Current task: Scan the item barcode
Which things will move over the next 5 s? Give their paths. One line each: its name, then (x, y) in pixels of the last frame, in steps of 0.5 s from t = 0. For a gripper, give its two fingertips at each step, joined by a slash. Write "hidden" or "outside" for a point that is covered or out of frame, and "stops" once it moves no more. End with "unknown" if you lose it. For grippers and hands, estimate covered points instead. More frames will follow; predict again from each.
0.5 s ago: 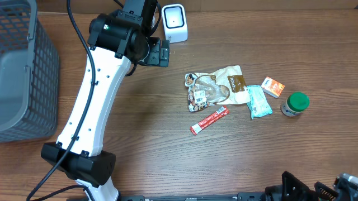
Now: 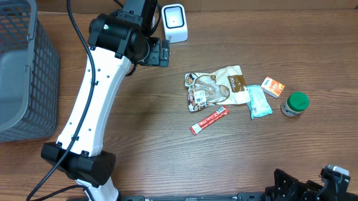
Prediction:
robot's right gripper: (277, 173)/(308, 182) (276, 173)/(307, 182) (276, 173)/(307, 182) (276, 173)/(307, 182) (283, 150)/(313, 149) (290, 129)/(335, 112) (259, 120)/(295, 107) (239, 120)/(267, 111) stops

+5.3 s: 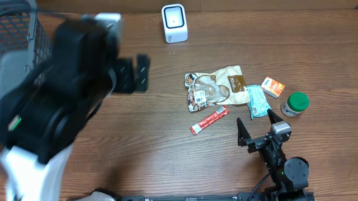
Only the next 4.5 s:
robot's left gripper: (104, 62)/(145, 65) (70, 102)/(112, 98) (95, 76)/(129, 79) (104, 94)/(134, 102) (105, 109)/(132, 113) (106, 116)/(135, 120) stops

